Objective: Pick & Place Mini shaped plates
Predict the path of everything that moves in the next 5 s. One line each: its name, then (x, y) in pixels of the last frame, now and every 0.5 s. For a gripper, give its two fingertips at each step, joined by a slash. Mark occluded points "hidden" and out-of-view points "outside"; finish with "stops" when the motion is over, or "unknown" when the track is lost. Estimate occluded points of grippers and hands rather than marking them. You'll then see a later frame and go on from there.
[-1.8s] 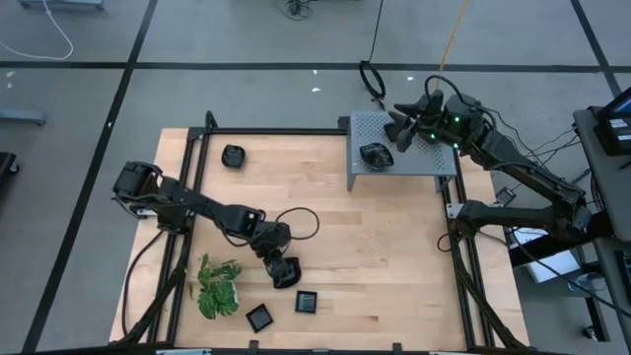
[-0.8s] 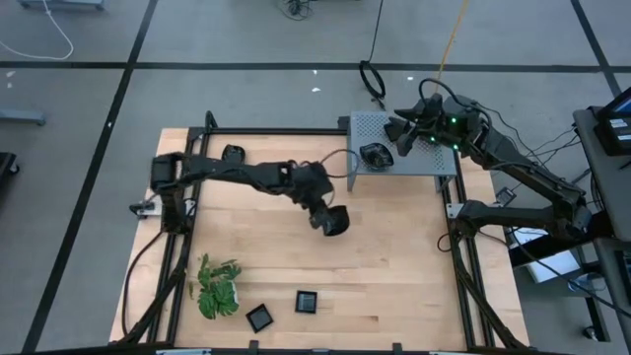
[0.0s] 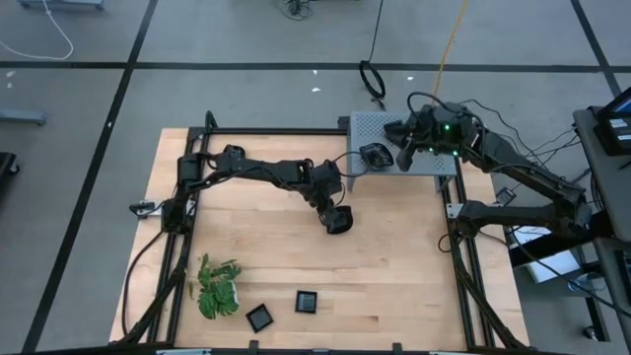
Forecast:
black leaf-shaped mini plate: (339, 220) (339, 220) (339, 220) (339, 220) (339, 220) (339, 220) (340, 222) (358, 187) (376, 152) stops
robot's left gripper: (332, 211)/(332, 211) (330, 209)/(332, 214) (316, 187)/(320, 194) (297, 172)/(299, 180) (276, 177)/(276, 186) (276, 177)/(276, 186) (276, 173)/(277, 182) (276, 173)/(277, 182) (276, 166)/(278, 175) (281, 160)/(283, 170) (281, 161)/(283, 170)
robot's right gripper: (385, 135)/(387, 131) (378, 150)/(381, 143) (365, 192)/(364, 185) (350, 225)/(348, 217) (344, 235)/(341, 225) (343, 237)/(341, 228) (341, 234)/(341, 233) (342, 219)/(342, 219) (371, 153)/(371, 153) stops

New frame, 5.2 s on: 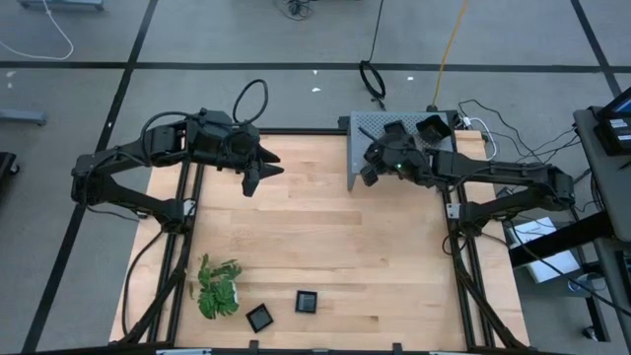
black square mini plate: (307, 302) (307, 302) (307, 302) (307, 302) (307, 303) (307, 305) (313, 303) (321, 296) (345, 235) (368, 174) (384, 136)
robot's left gripper: (281, 161)/(283, 170) (268, 174)/(271, 183) (252, 187)/(255, 196) (252, 191)/(254, 200) (252, 191)/(254, 201) (251, 191)/(253, 201) (250, 192)/(252, 201) (250, 192)/(252, 201) (250, 190)/(253, 199) (256, 173)/(260, 183) (266, 148)/(273, 157)
robot's right gripper: (367, 152)/(370, 150) (345, 175)/(349, 167) (332, 227)/(332, 219) (326, 283)/(323, 274) (306, 296)/(302, 287) (306, 302)/(302, 294) (311, 303)/(309, 300) (319, 289)/(319, 289) (335, 227)/(335, 227) (362, 157)/(362, 157) (400, 127)/(400, 127)

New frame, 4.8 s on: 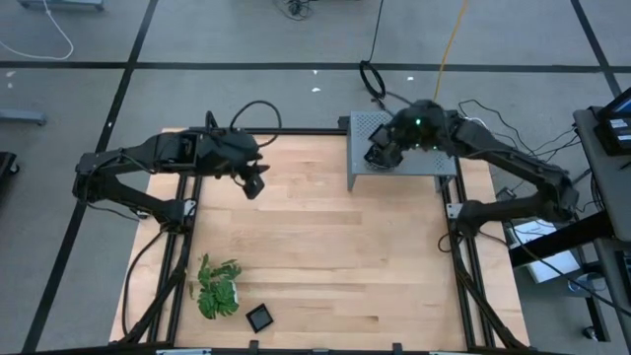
black square mini plate: (383, 137) (387, 134) (392, 131) stops
robot's left gripper: (264, 157)/(269, 167) (267, 142)/(274, 150) (267, 142)/(274, 150) (267, 142)/(274, 150) (267, 142)/(274, 150) (267, 142)/(274, 150) (250, 159)/(258, 164) (223, 166)/(233, 167) (230, 162)/(238, 167) (237, 158)/(245, 160) (238, 165)/(246, 167)
robot's right gripper: (387, 134)/(387, 134) (409, 118)/(409, 118) (402, 123)/(402, 123) (402, 127)/(402, 126) (400, 128)/(400, 127) (401, 122)/(408, 119) (412, 107)/(419, 102) stops

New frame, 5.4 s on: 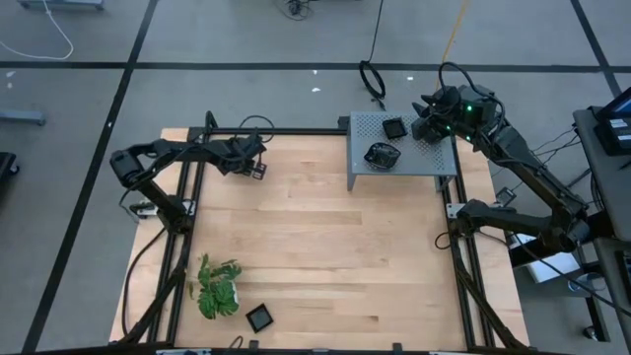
black leaf-shaped mini plate: (235, 156) (246, 154) (273, 172) (298, 190) (309, 204) (311, 210) stops
robot's left gripper: (239, 166)/(245, 168) (253, 167)/(253, 167) (278, 178)/(278, 179) (294, 200)/(294, 201) (303, 219)/(303, 219) (304, 219)/(303, 225) (300, 206)/(301, 219) (286, 193)/(288, 207) (277, 185)/(280, 198) stops
robot's right gripper: (412, 103)/(420, 98) (412, 103)/(420, 99) (386, 127)/(391, 120) (348, 149)/(351, 140) (339, 176)/(342, 166) (333, 194)/(337, 185) (332, 195)/(336, 186) (324, 218)/(325, 209) (322, 228)/(321, 219) (318, 229)/(317, 220) (313, 227)/(311, 219)

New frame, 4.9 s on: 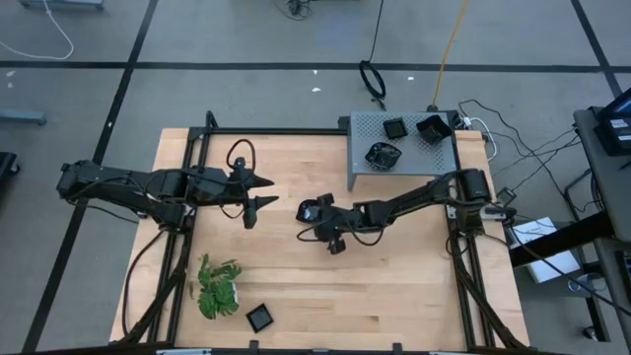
black leaf-shaped mini plate: (312, 211) (312, 211) (314, 205) (331, 177) (357, 153) (379, 149) (382, 151) stops
robot's left gripper: (275, 184)/(278, 197) (275, 184)/(278, 197) (275, 184)/(278, 197) (275, 184)/(278, 197) (275, 184)/(278, 197) (273, 178)/(278, 191) (269, 169)/(276, 181) (269, 167)/(276, 179) (269, 167)/(276, 179) (272, 210)/(275, 220) (264, 266)/(259, 278)
robot's right gripper: (314, 229)/(312, 221) (314, 223)/(313, 214) (314, 218)/(314, 217) (310, 205)/(310, 205) (361, 166)/(361, 166) (384, 164)/(384, 164) (386, 162)/(386, 162) (386, 166)/(386, 166) (380, 167)/(381, 162) (360, 167)/(363, 158) (352, 173)/(356, 164)

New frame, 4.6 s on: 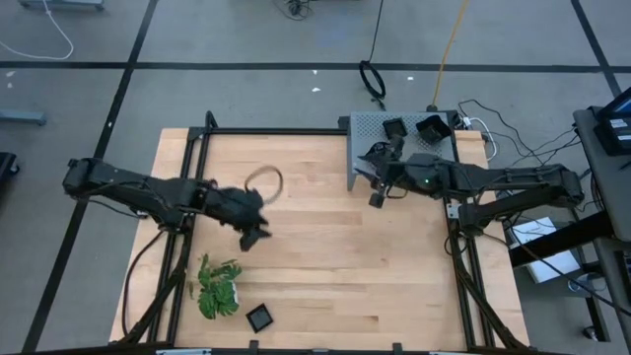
black square mini plate: (259, 318) (259, 318) (259, 318) (259, 318) hidden hidden hidden hidden hidden (290, 297) (344, 259)
robot's left gripper: (270, 225)/(272, 235) (264, 274)/(259, 286) (285, 310)/(276, 323) (273, 300)/(264, 311) (267, 307)/(258, 319) (268, 304)/(260, 315) (264, 307)/(260, 312) (265, 307)/(260, 313) (262, 303)/(258, 309) (283, 298)/(283, 299) (341, 248)/(341, 248)
robot's right gripper: (355, 167)/(358, 158) (352, 176)/(356, 167) (354, 186)/(357, 176) (357, 189)/(359, 179) (357, 189)/(359, 179) (357, 189)/(359, 179) (357, 189)/(359, 179) (358, 190)/(360, 180) (358, 190)/(361, 181) (358, 192)/(361, 182) (363, 215)/(364, 204)

